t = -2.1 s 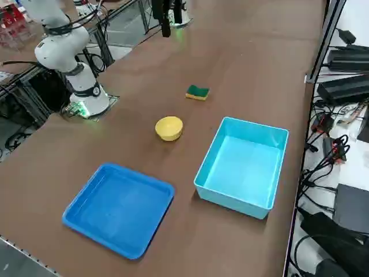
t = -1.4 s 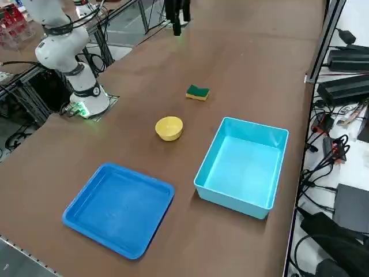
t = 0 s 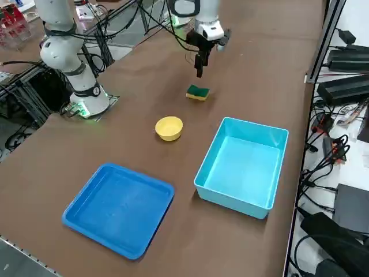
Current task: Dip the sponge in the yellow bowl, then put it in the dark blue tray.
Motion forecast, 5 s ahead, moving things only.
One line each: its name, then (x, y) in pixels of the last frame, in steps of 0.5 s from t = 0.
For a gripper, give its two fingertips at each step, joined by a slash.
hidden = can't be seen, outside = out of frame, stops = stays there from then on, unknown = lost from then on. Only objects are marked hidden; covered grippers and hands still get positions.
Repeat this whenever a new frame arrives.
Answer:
green and yellow sponge: (197, 93) (197, 93) (197, 93) (197, 93) (197, 93) (192, 92) (188, 91) (183, 89) (170, 101) (161, 111) (162, 116)
gripper: (200, 76)/(206, 65) (198, 87)/(203, 77) (195, 93)/(200, 83) (193, 97)/(198, 87) (194, 99)/(198, 89) (194, 100)/(198, 91) (192, 99)/(196, 91) (179, 96)/(184, 87) (162, 107)/(169, 96) (154, 119)/(162, 108) (156, 123)/(163, 111)

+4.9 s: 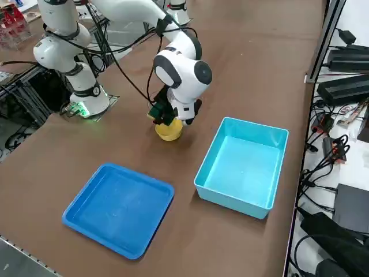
green and yellow sponge: (161, 115) (164, 119) (165, 123) (166, 126) (166, 127) (166, 127) (165, 125) (164, 120) (162, 116) (161, 114) (152, 121)
gripper: (155, 122)/(163, 111) (159, 126)/(166, 114) (159, 132)/(166, 121) (161, 135)/(167, 123) (161, 136)/(168, 125) (162, 136)/(168, 125) (162, 136)/(168, 124) (160, 128)/(167, 117) (157, 122)/(164, 110) (156, 122)/(163, 111) (155, 124)/(161, 112)

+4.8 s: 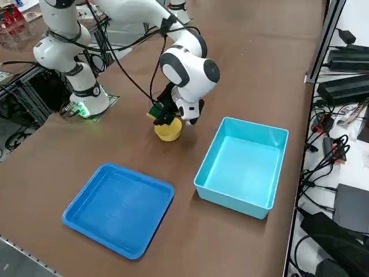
green and yellow sponge: (160, 114) (144, 127) (127, 140) (115, 173) (106, 199) (107, 202) (109, 204) stops
gripper: (156, 123)/(163, 111) (149, 125)/(157, 114) (122, 150)/(132, 135) (105, 186)/(116, 170) (101, 212)/(112, 193) (101, 218)/(114, 196) (107, 214)/(120, 191) (119, 173)/(133, 149) (149, 104)/(160, 84) (168, 56)/(181, 42) (169, 39)/(182, 26)

